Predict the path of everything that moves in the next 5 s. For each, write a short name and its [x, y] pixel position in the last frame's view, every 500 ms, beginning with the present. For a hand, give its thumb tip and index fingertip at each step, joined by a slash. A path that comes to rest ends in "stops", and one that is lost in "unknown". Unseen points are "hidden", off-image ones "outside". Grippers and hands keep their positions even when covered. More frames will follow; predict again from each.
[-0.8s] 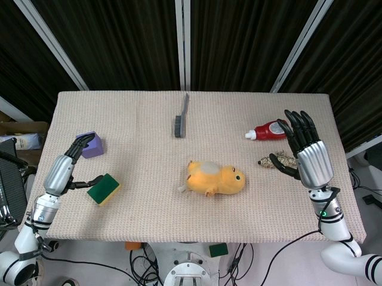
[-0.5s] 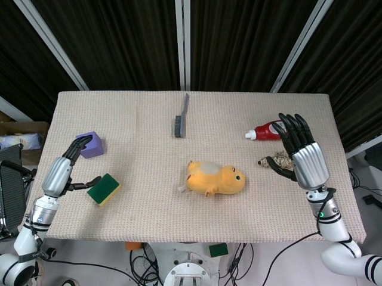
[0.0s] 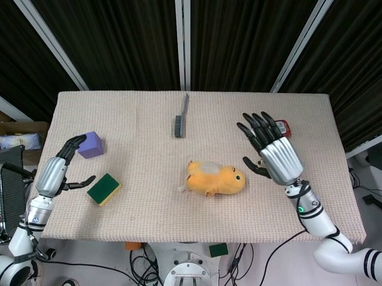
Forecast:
left robot hand: [95, 176]/[86, 136] [88, 172]/[76, 133] [85, 170]/[74, 132] [85, 171]/[75, 134] [85, 172]/[75, 135] [86, 173]/[76, 135] [87, 173]/[78, 135] [86, 172]/[77, 135] [86, 172]/[77, 135] [85, 172]/[76, 135] [81, 173]/[72, 136]
right robot hand: [244, 158]/[238, 124] [205, 164]/[186, 131] [187, 178]/[169, 154] [191, 183]/[175, 162] [194, 187]/[179, 167] [195, 187]/[181, 169] [196, 186]/[182, 170] [195, 187]/[180, 170] [195, 186]/[181, 169] [195, 185]/[180, 166] [217, 177]/[198, 147]

